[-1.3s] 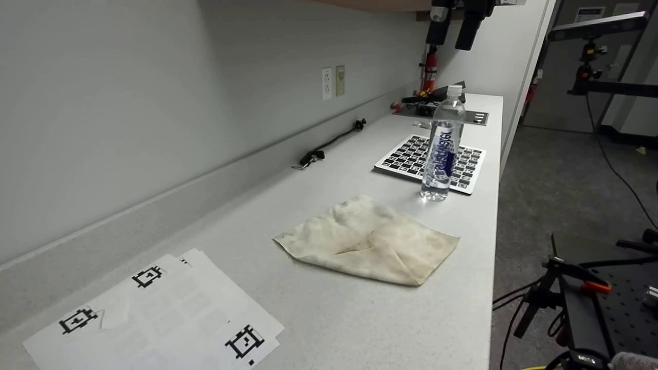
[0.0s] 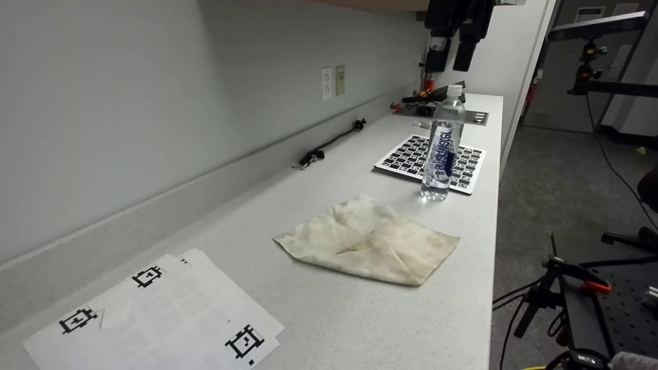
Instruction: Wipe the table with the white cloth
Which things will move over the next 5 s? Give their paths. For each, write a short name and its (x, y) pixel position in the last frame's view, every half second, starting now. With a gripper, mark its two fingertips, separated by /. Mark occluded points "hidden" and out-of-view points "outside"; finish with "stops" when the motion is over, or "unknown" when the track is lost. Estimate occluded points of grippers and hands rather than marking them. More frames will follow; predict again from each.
gripper: (459, 69)/(435, 70) (460, 111)/(440, 120) (459, 113)/(440, 122) (448, 128)/(429, 139) (420, 177)/(401, 194) (418, 204)/(400, 224) (416, 204)/(398, 223) (399, 209)/(380, 227) (386, 216)/(367, 234) (378, 221)/(361, 235) (369, 223)/(363, 227)

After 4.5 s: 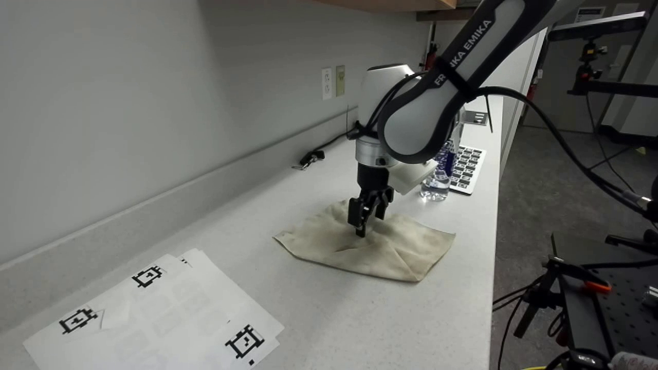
stained white cloth: (366, 242) (364, 233) (363, 223) (351, 246) (340, 268) (342, 280) (364, 237) (378, 222) (376, 255) (387, 283) (391, 260)
gripper: (379, 221)/(361, 236) (369, 223)/(363, 228) (366, 215)/(365, 216) (362, 220)/(361, 221) (344, 259)/(343, 260) (346, 266)/(345, 266) (367, 229)/(366, 230) (381, 214)/(380, 214) (377, 241)/(376, 242) (389, 277)/(388, 278) (395, 244)/(394, 244)

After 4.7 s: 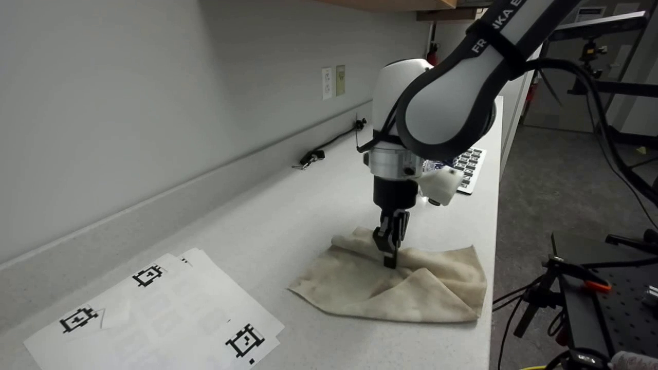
stained white cloth: (391, 280) (391, 243) (367, 222) (352, 216) (358, 226) stops
gripper: (391, 266)/(390, 267) (393, 229)/(393, 230) (370, 208)/(369, 208) (355, 198)/(352, 201) (359, 191)/(344, 202) (359, 184)/(340, 197) (365, 174)/(346, 188) (379, 170)/(362, 185) (396, 178)/(380, 193) (401, 163)/(386, 178) (400, 143)/(384, 158)

